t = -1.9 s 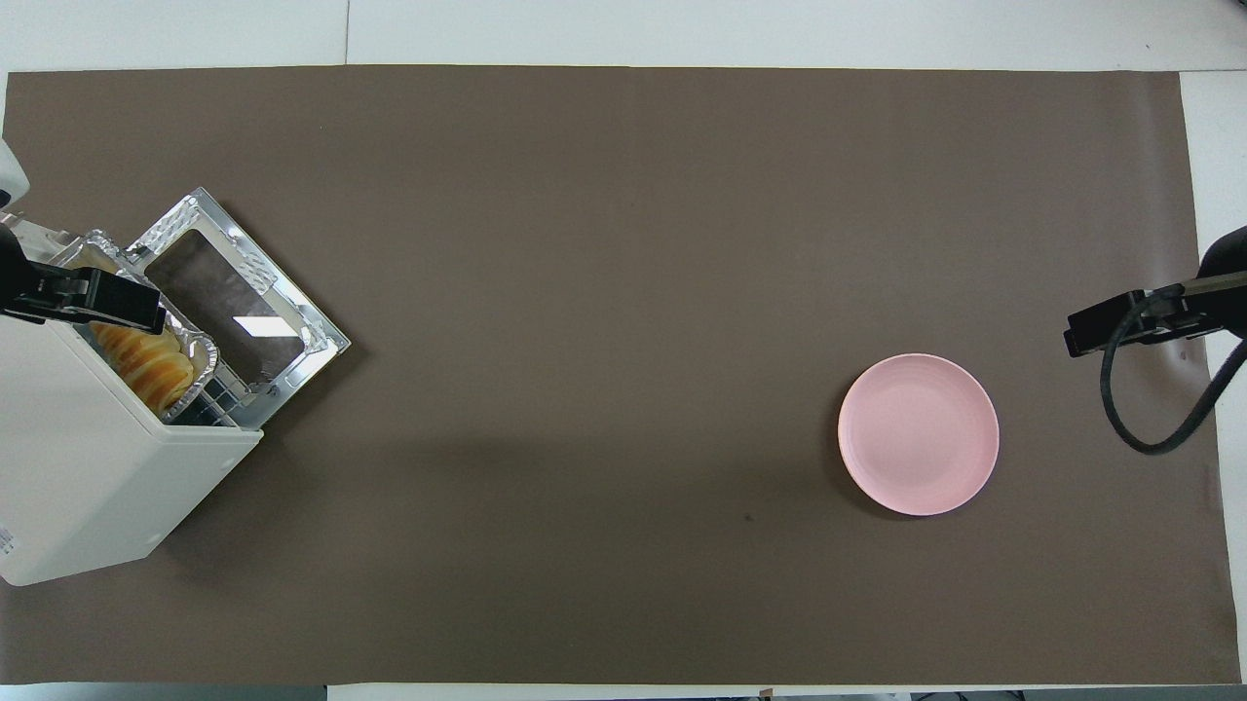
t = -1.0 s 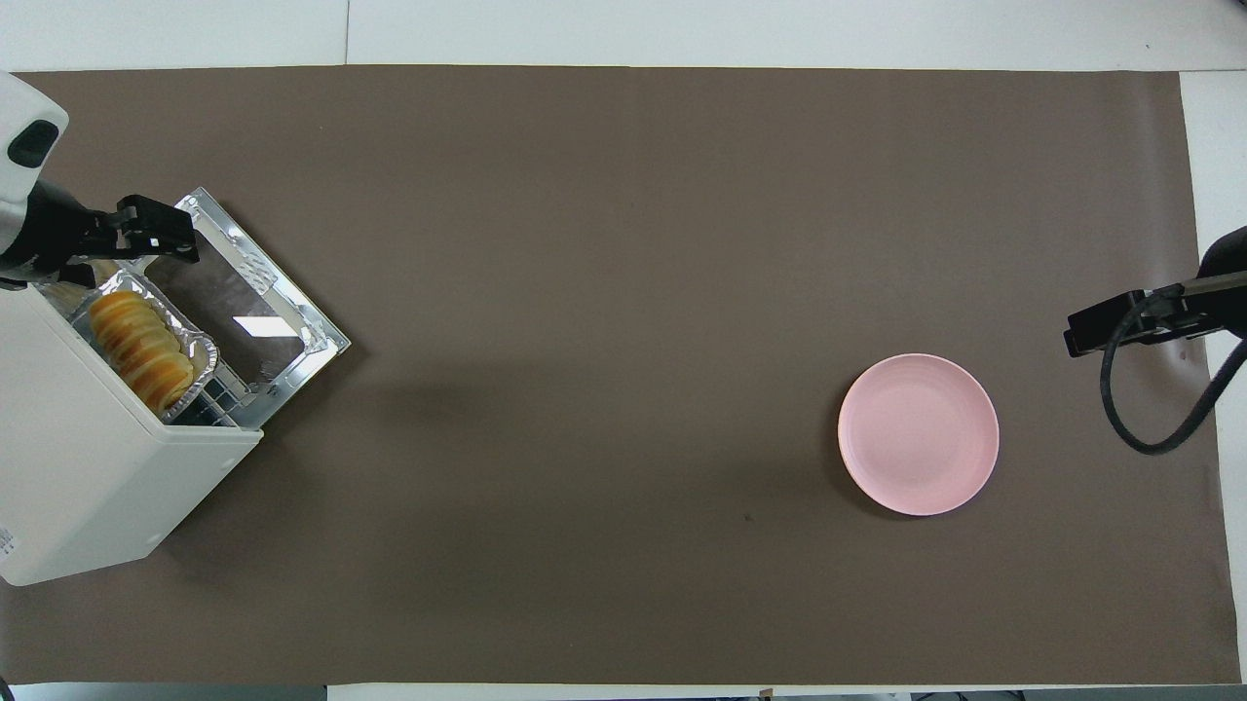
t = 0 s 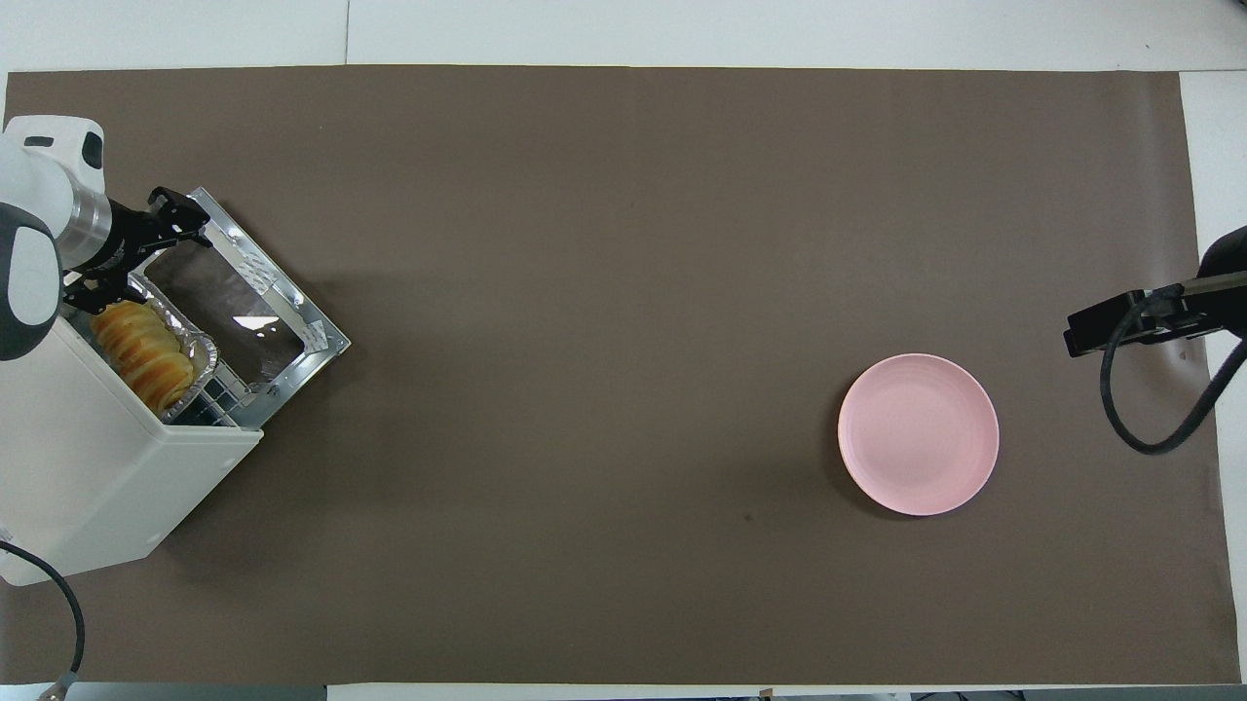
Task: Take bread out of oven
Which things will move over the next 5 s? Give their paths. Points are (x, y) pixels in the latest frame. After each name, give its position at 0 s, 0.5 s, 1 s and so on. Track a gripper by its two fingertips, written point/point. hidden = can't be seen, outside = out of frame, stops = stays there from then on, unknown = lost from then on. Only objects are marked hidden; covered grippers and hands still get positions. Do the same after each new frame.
aluminium foil tray: (142, 347) (152, 343) (160, 334) (319, 283) (507, 323) (611, 354) (620, 359) (620, 360) (620, 360) (620, 360) (621, 350)
golden ridged bread: (142, 349) (150, 345) (166, 326) (331, 278) (514, 327) (611, 365) (620, 371) (620, 372) (620, 372) (625, 369) (641, 357)
robot's left gripper: (196, 238)/(136, 291) (214, 263)/(170, 302) (195, 279)/(193, 281) (344, 208)/(343, 209) (607, 318)/(606, 318) (656, 347)/(653, 347) (650, 306)/(589, 315) (357, 240)/(262, 255) (158, 335)/(44, 346) (132, 383)/(19, 389) (147, 365)/(39, 373)
robot's right gripper: (1184, 326)/(1075, 343) (1184, 326)/(1075, 343) (1184, 326)/(1075, 343) (1184, 326)/(1075, 343) (1187, 326)/(1078, 342) (1194, 326)/(1085, 342) (1190, 326)/(1081, 342) (889, 321)/(795, 328) (712, 340)/(640, 340) (690, 345)/(640, 346) (668, 337)/(664, 337)

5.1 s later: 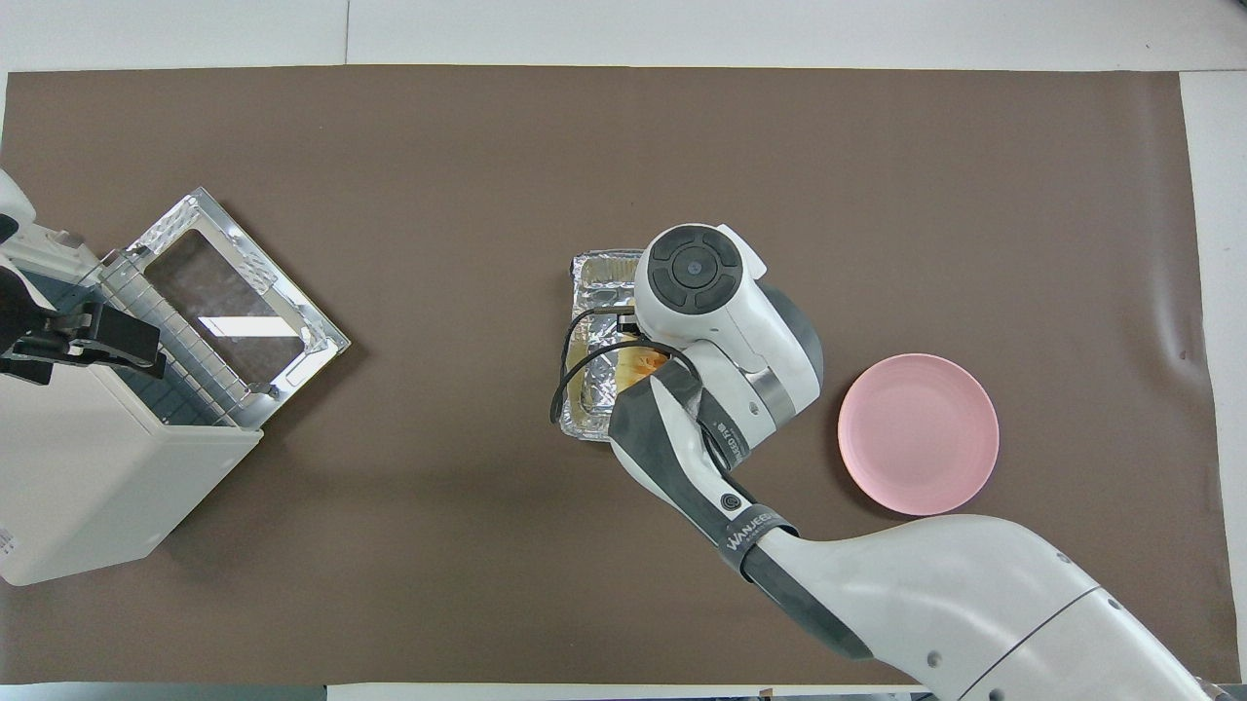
aluminium foil tray: (622, 347) (730, 270) (854, 226) (898, 206) stops
golden ridged bread: (645, 354) (705, 282) (824, 236) (865, 216) (865, 214) (865, 214) (868, 214) (879, 218) (907, 220) (927, 294) (968, 408)
robot's right gripper: (673, 331)/(669, 331) (826, 233)/(822, 233) (927, 197)/(924, 197) (938, 181)/(926, 183) (988, 183)/(922, 197) (928, 203)/(859, 216) (903, 212)/(862, 218) (892, 217)/(887, 218) (918, 217)/(914, 217) (935, 296)/(931, 297) (985, 412)/(982, 413)

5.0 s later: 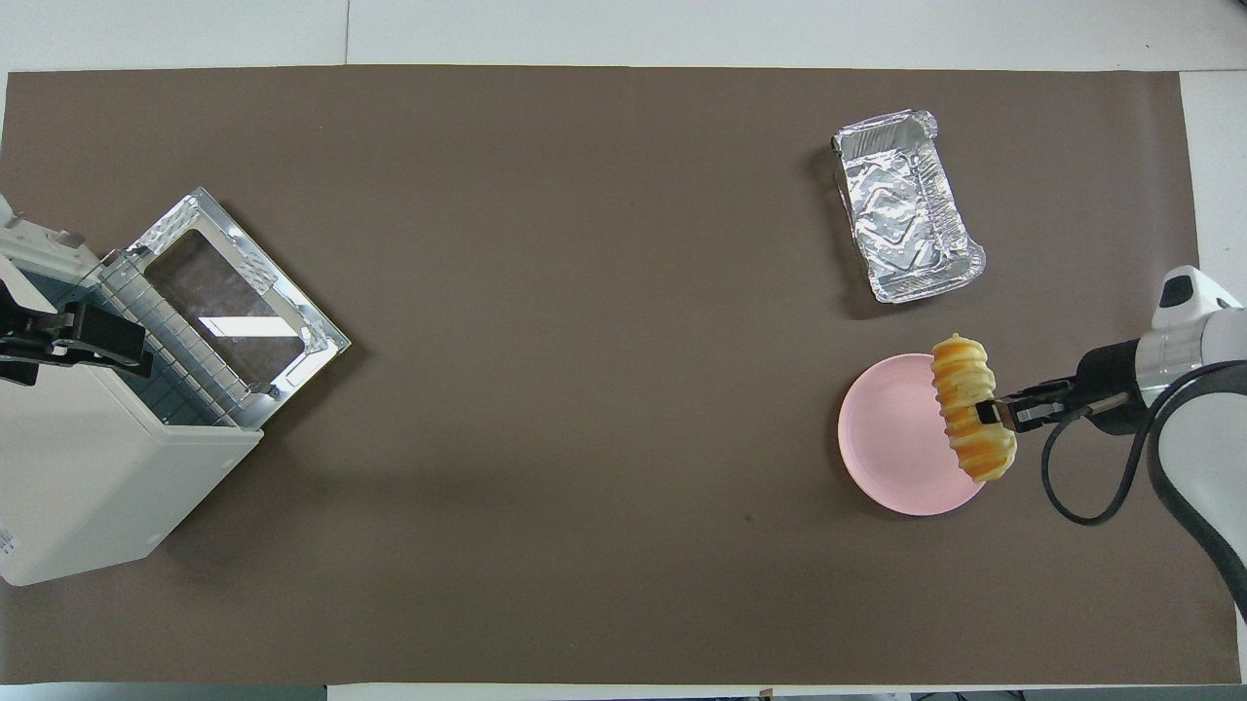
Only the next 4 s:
golden ridged bread: (970, 407) (933, 416) (904, 416) (908, 414) (918, 414) stops
robot's right gripper: (985, 409)/(982, 410) (952, 426)/(949, 428) (909, 426)/(906, 427) (923, 420)/(898, 431) (958, 393)/(900, 421) (1036, 358)/(964, 392) (1181, 339)/(1085, 376) (1227, 357)/(1122, 389) (1220, 361)/(1111, 390)

